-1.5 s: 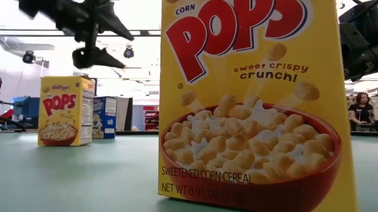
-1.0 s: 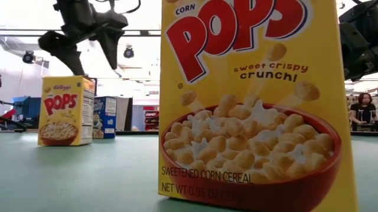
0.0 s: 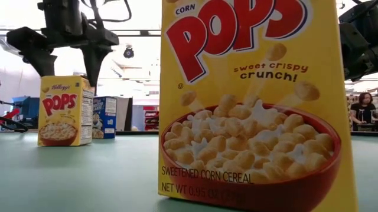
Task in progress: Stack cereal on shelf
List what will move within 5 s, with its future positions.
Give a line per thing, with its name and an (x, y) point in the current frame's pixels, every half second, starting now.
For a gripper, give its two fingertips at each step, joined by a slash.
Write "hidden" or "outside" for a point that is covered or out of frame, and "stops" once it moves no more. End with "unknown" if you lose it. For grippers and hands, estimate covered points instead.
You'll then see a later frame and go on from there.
yellow Corn Pops cereal box: (66, 111) (80, 110) (94, 109) (122, 104) (151, 100) (172, 106) hidden hidden hidden hidden hidden
robot's left gripper: (56, 89)/(92, 86) (56, 101)/(88, 102) (80, 102)/(105, 99) (118, 91)/(137, 84) (145, 94)/(161, 87) (164, 95)/(180, 94) (176, 95)/(191, 92) (184, 93)/(199, 89) (186, 102)/(205, 99) (183, 96)/(207, 91) (156, 74)/(179, 68)

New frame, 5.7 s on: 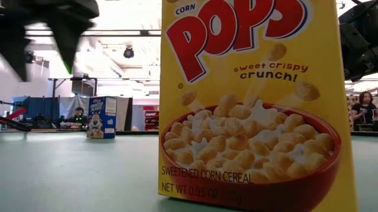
robot's left gripper: (28, 80)/(69, 73) outside outside outside outside outside outside outside outside outside outside

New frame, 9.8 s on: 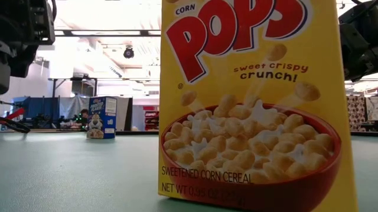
robot's left gripper: outside outside outside (40, 34)/outside (120, 62)/(128, 38) (128, 60)/(135, 49) (128, 42)/(135, 24) (134, 30)/(142, 2) (135, 28)/(148, 1) (136, 26)/outside (130, 25)/outside
robot's right gripper: (285, 73)/(277, 93) (285, 73)/(277, 93) (285, 73)/(277, 93) (285, 73)/(277, 93) (285, 73)/(277, 93) (285, 73)/(277, 93) (285, 73)/(277, 93) (284, 71)/(277, 92) (276, 56)/(274, 85) (258, 60)/(269, 81) (224, 62)/(241, 82)

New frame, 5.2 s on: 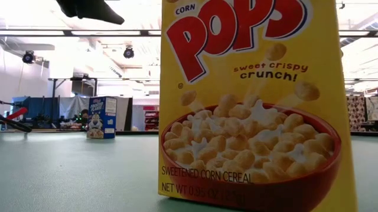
robot's left gripper: (123, 20)/outside (110, 5)/outside (107, 4)/outside (105, 7)/outside (104, 10)/outside (105, 10)/outside (107, 9)/outside (109, 7)/outside (110, 6)/outside stops
robot's right gripper: (212, 64)/(231, 83) (191, 76)/(212, 87) (186, 93)/(207, 97) (193, 95)/(207, 98) (220, 91)/(227, 91) (263, 64)/(267, 64) (290, 58)/(293, 57) (307, 89)/(307, 86) (303, 97)/(300, 94) (281, 79)/(281, 81) (287, 96)/(287, 97)

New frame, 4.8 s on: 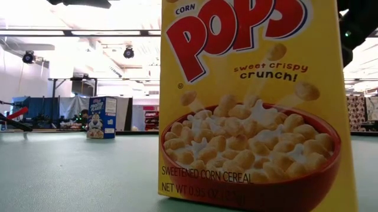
robot's left gripper: (111, 5)/outside (111, 4)/outside outside (82, 30)/(90, 7) (74, 67)/(81, 47) (70, 87)/(77, 65) (46, 110)/(47, 84) (48, 109)/(48, 84) outside outside outside
robot's right gripper: (285, 93)/(285, 93) (285, 94)/(287, 95) (277, 78)/(284, 85) (276, 76)/(288, 87) (273, 74)/(287, 87) (264, 62)/(277, 79) (255, 42)/(268, 63) (256, 44)/(268, 64) stops

